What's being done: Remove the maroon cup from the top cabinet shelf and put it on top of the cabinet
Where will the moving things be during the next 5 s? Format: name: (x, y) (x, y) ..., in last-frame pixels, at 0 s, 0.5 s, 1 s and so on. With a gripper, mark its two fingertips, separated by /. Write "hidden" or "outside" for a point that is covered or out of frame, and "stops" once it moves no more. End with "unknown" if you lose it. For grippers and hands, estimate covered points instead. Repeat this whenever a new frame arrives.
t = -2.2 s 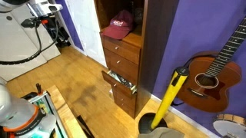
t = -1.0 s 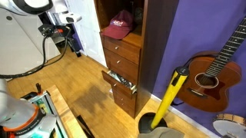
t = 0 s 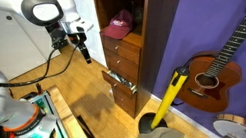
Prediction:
maroon baseball cap: (119, 25) (119, 25) (119, 25) (119, 25) (119, 25) (119, 25) (120, 25) (121, 25) (125, 21) (123, 12) (121, 8)
gripper: (90, 63)/(86, 56) (99, 66)/(94, 54) (98, 58)/(94, 44) (100, 55)/(96, 42) (103, 47)/(100, 32) (106, 41)/(103, 26) (107, 38)/(106, 30) (110, 31)/(110, 29) (113, 24)/(112, 23) (108, 15)/(107, 13) (101, 14)/(101, 12)

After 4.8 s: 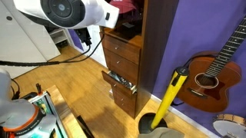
maroon baseball cap: (121, 6) (120, 10) (119, 11) (120, 15) (131, 9) (154, 2) hidden hidden hidden hidden hidden
gripper: (104, 12)/(103, 10) (98, 15)/(97, 13) (95, 8)/(95, 6) (93, 12)/(93, 9) (100, 1)/outside outside outside outside outside outside outside

